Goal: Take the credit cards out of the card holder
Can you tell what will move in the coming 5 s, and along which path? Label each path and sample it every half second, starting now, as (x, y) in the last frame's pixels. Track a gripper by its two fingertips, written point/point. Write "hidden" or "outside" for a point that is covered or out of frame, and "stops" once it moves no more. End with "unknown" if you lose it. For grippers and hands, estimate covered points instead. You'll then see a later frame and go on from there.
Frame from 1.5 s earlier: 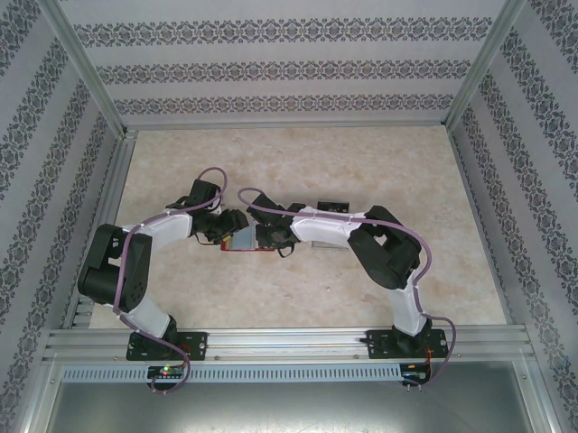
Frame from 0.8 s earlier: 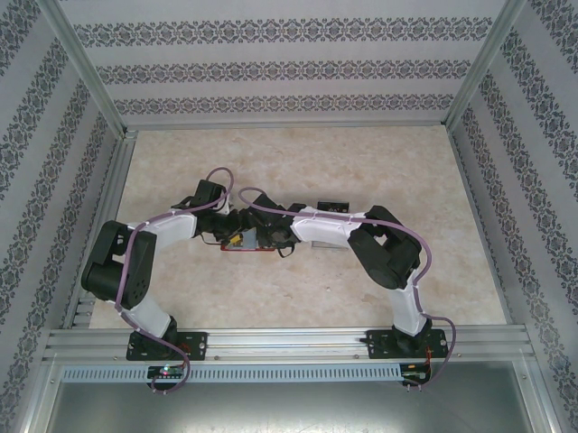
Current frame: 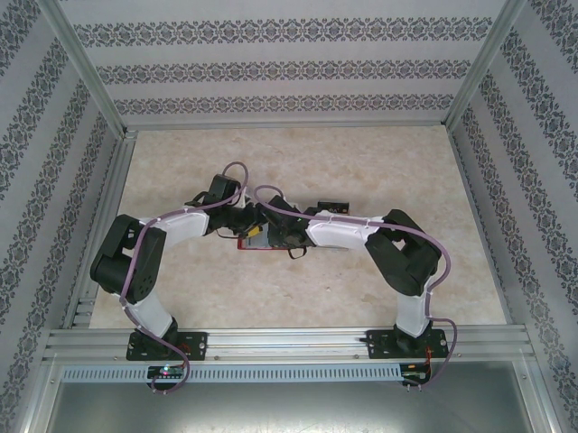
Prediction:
red card holder: (265, 234) (264, 234) (264, 234) (256, 232) (250, 231) stops
robot's left gripper: (263, 229)/(276, 219) (266, 227)/(279, 217) (257, 224)/(271, 215) (244, 226)/(258, 216) (232, 232)/(247, 222) (231, 235)/(246, 225) (235, 236)/(250, 225) (245, 233)/(258, 221) (250, 230)/(262, 218) (234, 226)/(249, 215) (230, 232)/(246, 221)

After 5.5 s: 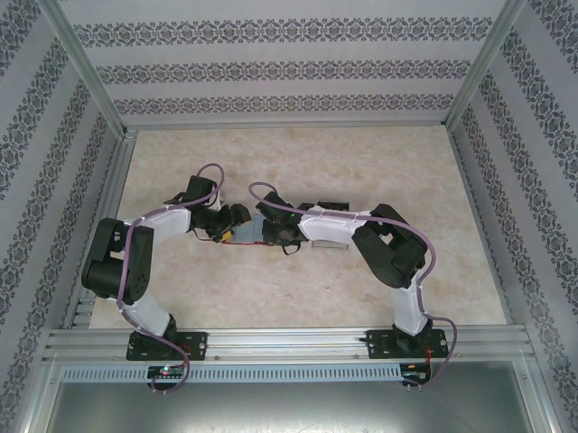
robot's left gripper: (234, 233)/(250, 222) (236, 232)/(254, 219) (237, 231)/(257, 217) (237, 231)/(256, 217) (234, 229)/(238, 226) (235, 231)/(238, 228) (235, 231)/(238, 228) (235, 231)/(238, 228) (235, 230)/(235, 230) stops
robot's right gripper: (269, 238)/(276, 239) (269, 238)/(276, 239) (270, 238)/(278, 239) (271, 230)/(279, 231) (258, 228)/(263, 229) (254, 228)/(259, 229) (256, 231)/(260, 233) (255, 232)/(256, 232) (260, 233)/(260, 233) (261, 233)/(261, 233) (265, 229)/(265, 229)

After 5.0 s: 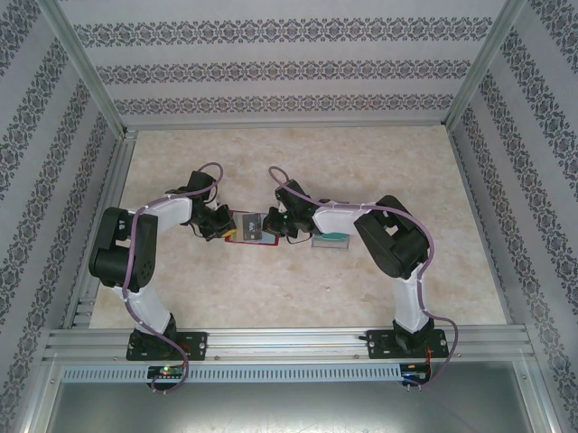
black VIP card: (252, 226) (252, 226) (251, 226) (251, 226) (255, 226) (271, 226) (286, 206) hidden hidden hidden hidden
robot's left gripper: (233, 231)/(234, 231) (232, 229)/(234, 228) (240, 230)/(241, 230) (241, 231)/(241, 231) (240, 231)/(240, 231) (240, 231)/(240, 231) (229, 223)/(247, 213) (219, 204)/(243, 190) (216, 210)/(240, 196) stops
robot's right gripper: (265, 229)/(265, 229) (261, 227)/(267, 229) (258, 225)/(264, 227) (256, 226)/(261, 228) (261, 226)/(261, 226) (277, 225)/(277, 225) (293, 205)/(293, 205) (322, 204)/(323, 204) (335, 212)/(335, 211) stops

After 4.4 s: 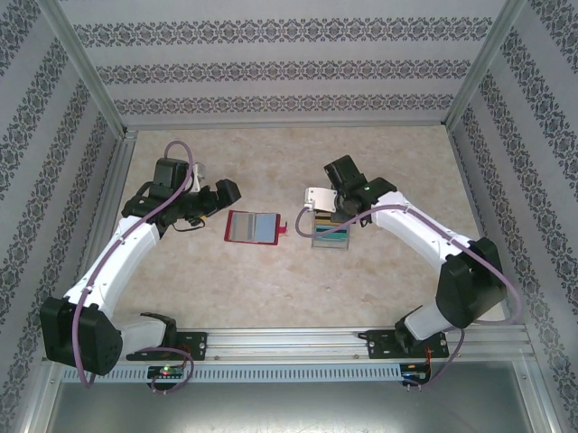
robot's left gripper: (214, 210)/(239, 196) (214, 212)/(239, 198) (214, 212)/(239, 198) (215, 213)/(239, 198) (222, 219)/(241, 208) (230, 228)/(243, 220) (233, 232)/(244, 226) (236, 231)/(247, 224) (238, 229)/(252, 220) (239, 229)/(257, 216) (239, 229)/(259, 214)
robot's right gripper: (336, 205)/(336, 204) (336, 209)/(336, 208) (333, 210)/(334, 205) (336, 205)/(338, 198) (312, 188)/(319, 183) (277, 224)/(285, 223) (273, 229)/(280, 228) stops

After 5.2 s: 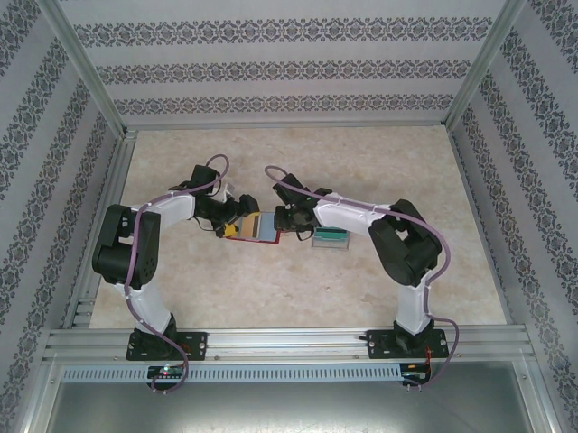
robot's left gripper: (239, 229)/(259, 214) (235, 222)/(245, 215) (239, 225)/(242, 224) (239, 225)/(241, 224) (239, 225)/(241, 224) (239, 225)/(240, 224) (238, 226)/(240, 225) (239, 226)/(240, 225) (239, 226)/(240, 225) (238, 226)/(245, 221) (240, 225)/(241, 225)
robot's right gripper: (280, 225)/(289, 225) (257, 216)/(262, 217) (253, 222)/(257, 223) (258, 226)/(262, 228) (255, 226)/(257, 228) (254, 226)/(257, 227) (257, 227)/(258, 228) stops

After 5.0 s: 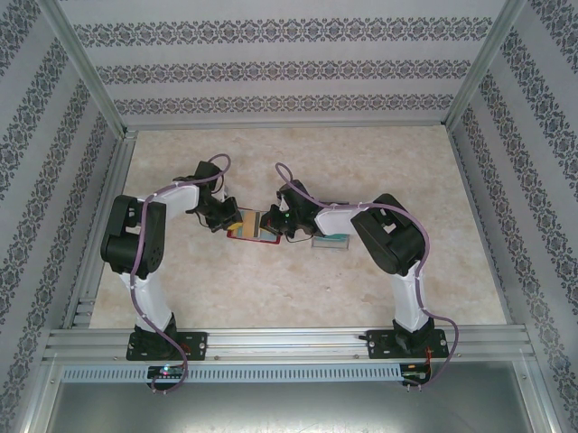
gold card with black stripe: (251, 224) (253, 224) (255, 225) (255, 225) (258, 226) (262, 225) (263, 225) (263, 225) (262, 225) (261, 224) (264, 220)
robot's left gripper: (240, 225)/(241, 225) (239, 226)/(240, 225) (240, 226)/(240, 225) (240, 226)/(240, 225) (240, 226)/(240, 225) (240, 226)/(240, 225) (234, 223)/(241, 219) (252, 230)/(254, 229) (252, 230)/(254, 229) (251, 230)/(254, 229) (246, 219)/(257, 214)
robot's right gripper: (261, 226)/(262, 226) (264, 227)/(264, 227) (264, 226)/(265, 227) (264, 227)/(264, 227) (269, 227)/(270, 227) (274, 226)/(275, 227) (273, 226)/(274, 227) (272, 227)/(273, 228) (269, 225)/(271, 227) (270, 226)/(270, 226) (271, 218)/(271, 218)

